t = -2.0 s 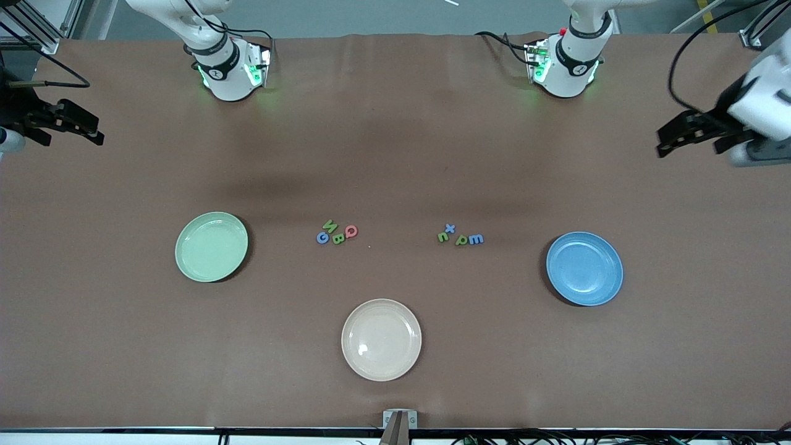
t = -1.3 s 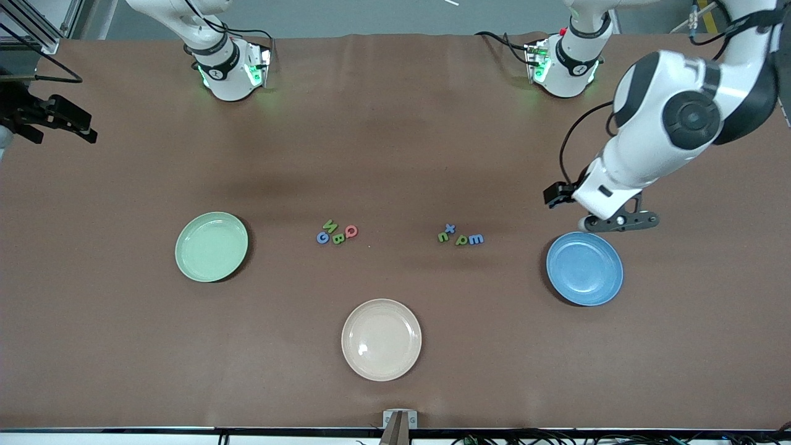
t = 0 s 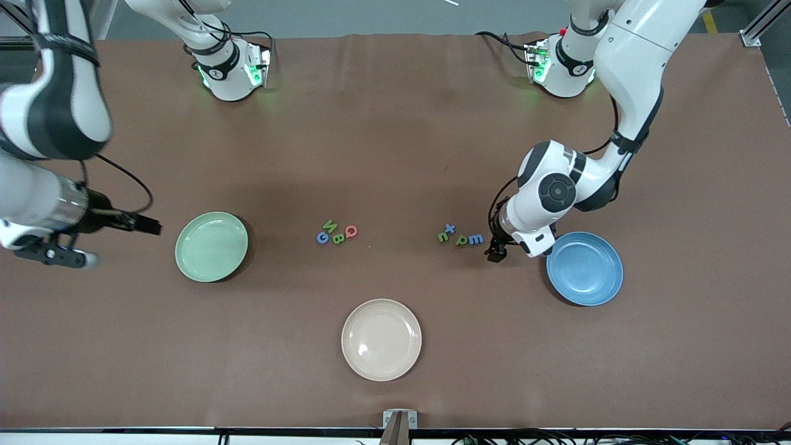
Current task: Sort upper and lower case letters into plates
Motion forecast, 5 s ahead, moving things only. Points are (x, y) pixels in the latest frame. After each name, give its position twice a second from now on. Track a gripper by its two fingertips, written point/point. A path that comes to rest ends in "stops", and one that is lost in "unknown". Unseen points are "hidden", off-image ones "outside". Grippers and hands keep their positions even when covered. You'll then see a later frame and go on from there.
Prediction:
blue lowercase m: (476, 240) (476, 240) (476, 240) (480, 244) (488, 252) (534, 261) (595, 271) hidden hidden (599, 267) (599, 267)
robot's left gripper: (488, 254)/(493, 223) (483, 250)/(482, 225) (480, 249)/(478, 228) (475, 247)/(475, 232) (484, 254)/(484, 245) (525, 274)/(526, 265) (591, 276)/(595, 267) (596, 276)/(605, 255) (534, 266)/(553, 241) (463, 244)/(486, 225) (455, 243)/(475, 230)
robot's right gripper: (119, 223)/(158, 230) (201, 252)/(232, 266) (259, 253)/(286, 269) (289, 250)/(310, 264) (301, 242)/(321, 256) (307, 235)/(327, 249) (313, 232)/(331, 245) (317, 233)/(327, 241) (310, 236)/(319, 243) (251, 243)/(261, 248) (221, 235)/(231, 239)

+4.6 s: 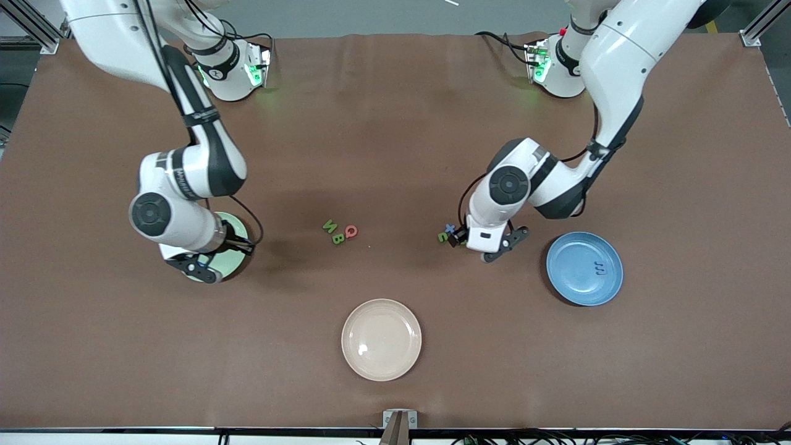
robot's left gripper: (458, 242)/(482, 225) (455, 244)/(475, 231) (452, 247)/(471, 235) (455, 246)/(465, 239) (485, 271)/(495, 263) (562, 281)/(570, 270) (572, 277)/(584, 257) (519, 267)/(539, 242) (441, 227)/(469, 213) (427, 222)/(457, 218) (435, 226)/(460, 228)
robot's right gripper: (242, 242)/(253, 247) (219, 234)/(229, 237) (220, 227)/(230, 230) (220, 224)/(230, 228) (214, 224)/(235, 231) (223, 234)/(253, 245) (286, 231)/(312, 247) (301, 225)/(326, 242) (310, 219)/(334, 236) (315, 217)/(338, 233) (321, 224)/(331, 230)

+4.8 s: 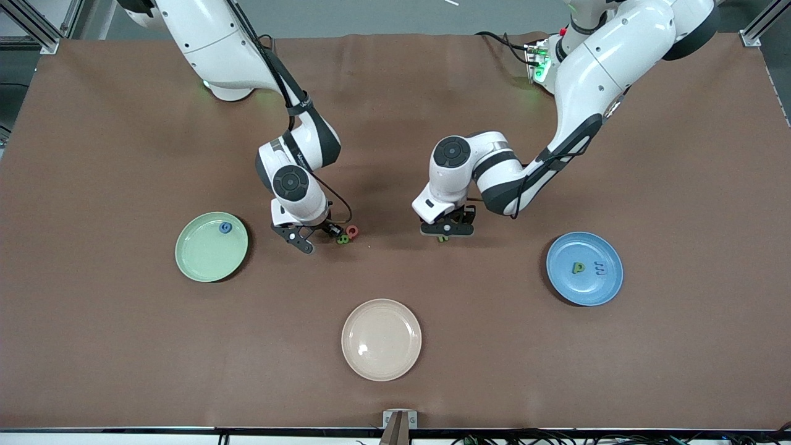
robot's left gripper: (432, 225)/(458, 226) (438, 226)/(459, 229) (440, 225)/(454, 227) (455, 232)/(464, 232) (524, 258)/(533, 256) (571, 264)/(581, 259) (548, 264)/(576, 251) (461, 245)/(489, 232) (435, 244)/(458, 234) (435, 241)/(450, 235) (441, 242)/(449, 239)
robot's right gripper: (320, 222)/(335, 232) (320, 225)/(329, 231) (264, 239)/(274, 244) (216, 244)/(226, 247) (224, 241)/(235, 244) (227, 240)/(238, 244) (214, 236)/(244, 245) (253, 235)/(282, 250) (301, 236)/(324, 256) (323, 229)/(340, 252) (334, 226)/(349, 247)

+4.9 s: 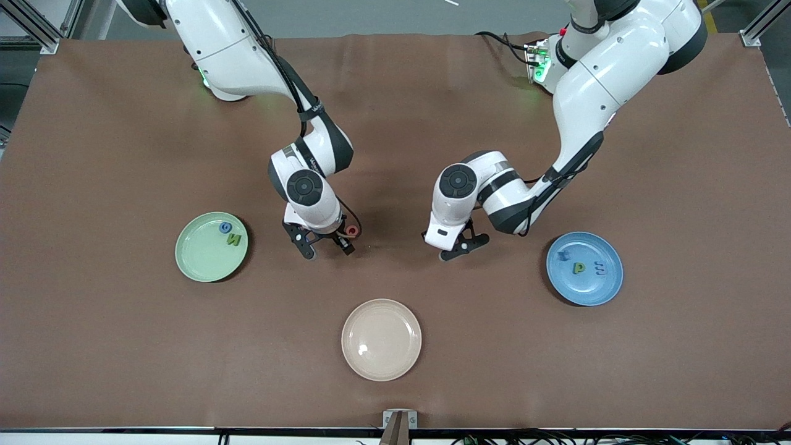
green letter B: hidden hidden hidden (344, 236) (303, 244) (240, 242) (208, 240) stops
robot's left gripper: (440, 241)/(448, 238) (446, 249)/(454, 245) (503, 275)/(512, 271) (595, 283)/(603, 278) (590, 283)/(603, 275) (599, 294)/(632, 278) (633, 276)/(675, 261) (696, 248)/(747, 239) (701, 220)/(756, 214) (682, 196)/(737, 190) (675, 171)/(728, 164)
robot's right gripper: (333, 226)/(349, 247) (334, 228)/(347, 246) (339, 234)/(346, 244) (339, 236)/(344, 243) (302, 240)/(308, 247) (227, 243)/(235, 248) (203, 245)/(212, 249) (200, 242)/(208, 246) (201, 240)/(209, 244) (192, 234)/(216, 245) (247, 225)/(273, 243)

